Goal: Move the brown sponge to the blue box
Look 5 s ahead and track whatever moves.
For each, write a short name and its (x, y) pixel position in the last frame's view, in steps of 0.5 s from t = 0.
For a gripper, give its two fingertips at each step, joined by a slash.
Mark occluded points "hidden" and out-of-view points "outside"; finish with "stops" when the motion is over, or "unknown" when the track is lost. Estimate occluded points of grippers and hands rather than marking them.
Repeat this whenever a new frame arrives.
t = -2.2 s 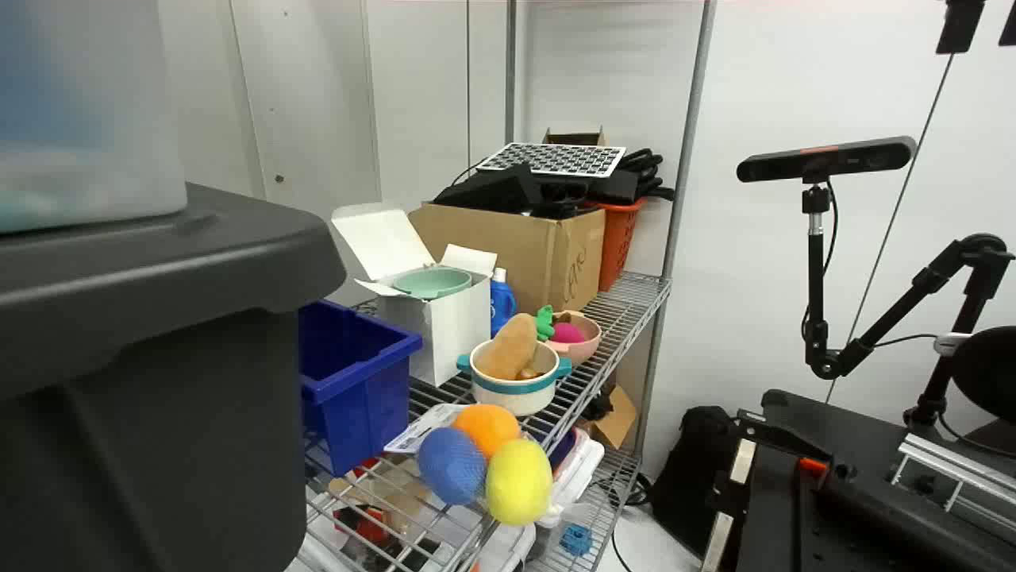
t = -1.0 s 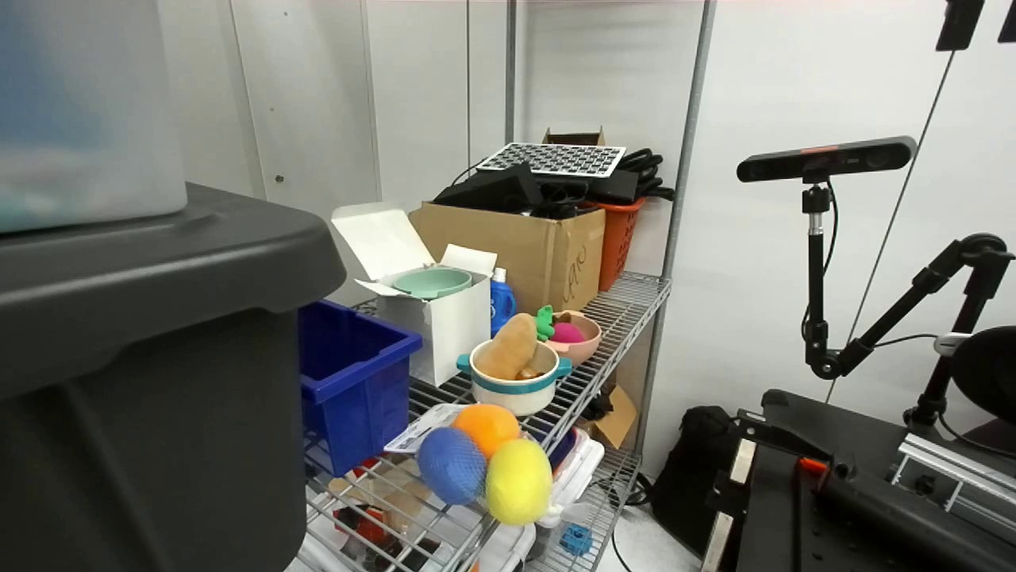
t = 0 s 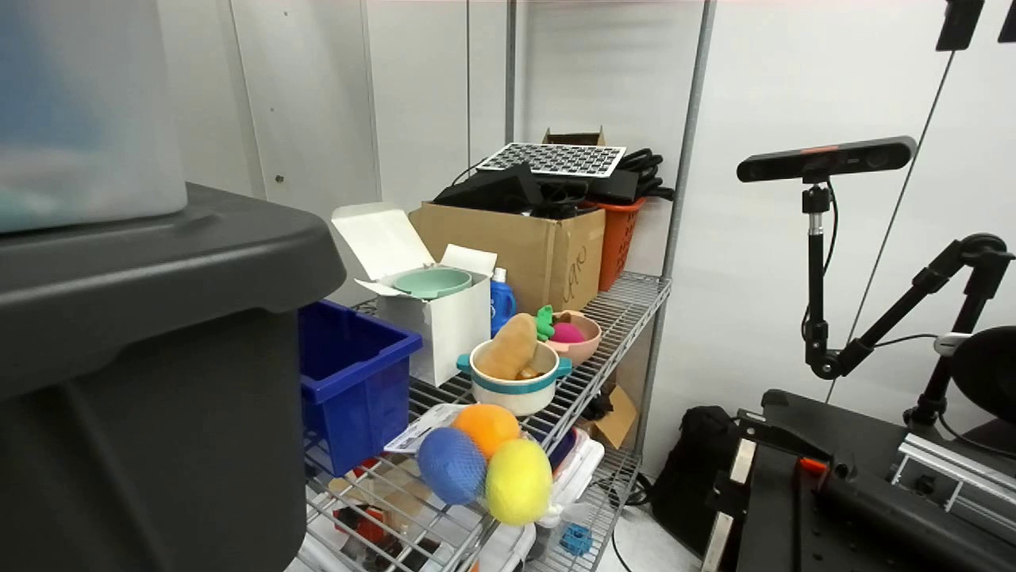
gripper: (955, 49)/outside (954, 51)/outside (947, 49)/(1011, 40) (940, 47)/(1004, 38) (926, 44)/(984, 37) (883, 53)/(926, 53) (797, 73)/(820, 80) (732, 107)/(746, 106) (709, 127)/(704, 132) (736, 129)/(719, 133) (757, 132)/(742, 135)

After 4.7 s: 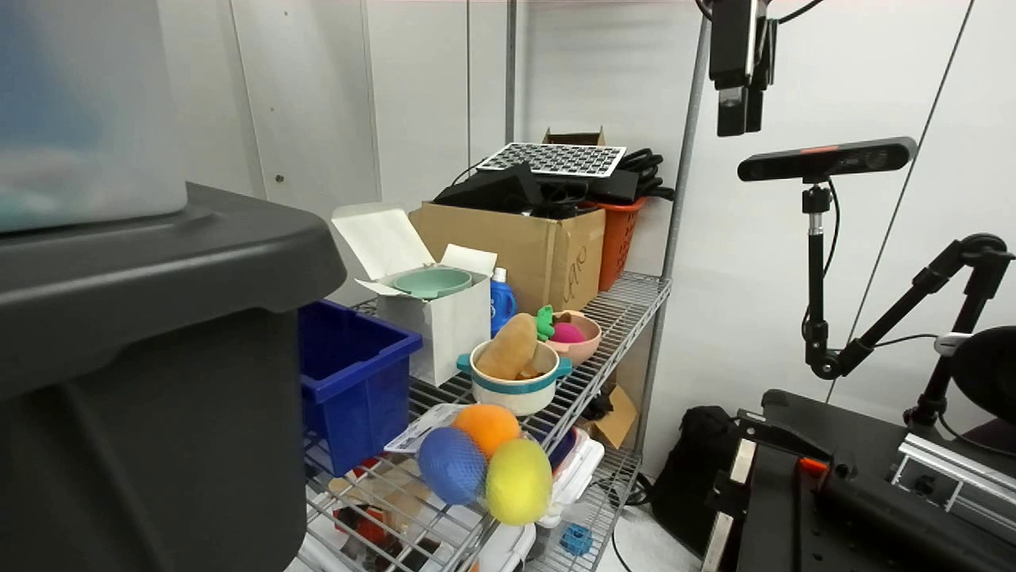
gripper: (749, 131)/(733, 134) (757, 133)/(742, 135) (757, 133)/(742, 135) (757, 133)/(742, 135) (752, 148)/(739, 153) (712, 197)/(701, 212) (635, 249)/(618, 274) (591, 305)/(577, 338) (557, 306)/(542, 339) (527, 295)/(509, 327) (518, 300)/(498, 331)

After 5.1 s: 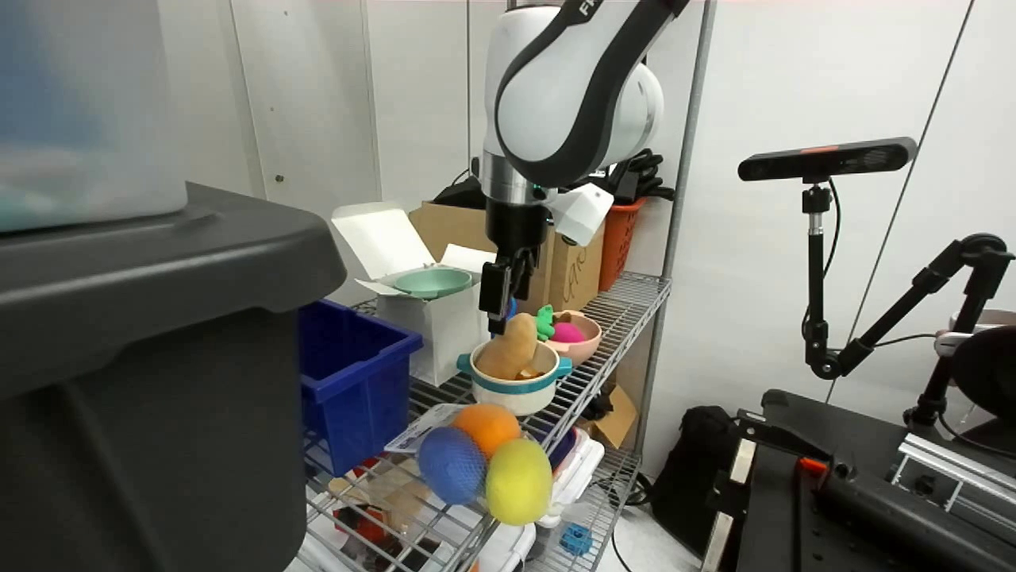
brown sponge: (508, 350) (508, 350) (508, 350) (508, 350) (507, 352) (502, 356) (497, 358) (480, 344) (464, 291) (442, 278) (417, 282)
white pot with teal handles: (514, 378) (514, 378) (514, 378) (514, 378) (513, 379) (509, 380) (504, 381) (492, 379) stops
gripper: (517, 300)/(496, 330) (525, 302)/(501, 331) (537, 317)/(514, 348) (528, 314)/(503, 344) (527, 321)/(503, 351) (519, 328)/(504, 346) (510, 336)/(508, 338) (493, 321)/(491, 322) (485, 254)/(484, 256) (451, 202)/(450, 204) (430, 208)/(428, 209)

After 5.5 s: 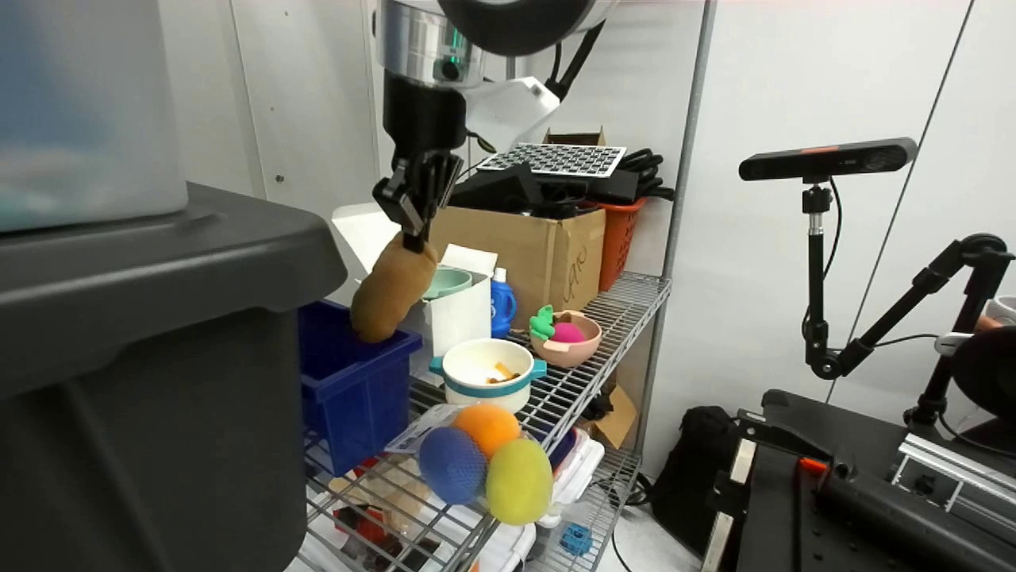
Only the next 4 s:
brown sponge: (394, 286) (380, 304) (367, 322) hidden hidden hidden hidden hidden hidden
gripper: (417, 243)/(415, 245) (412, 272)/(405, 278) (423, 249)/(395, 274) (447, 243)/(411, 276) (523, 288)/(492, 323) (587, 289)/(565, 325) (633, 239)/(619, 269) (670, 186)/(657, 207) (674, 190)/(662, 212)

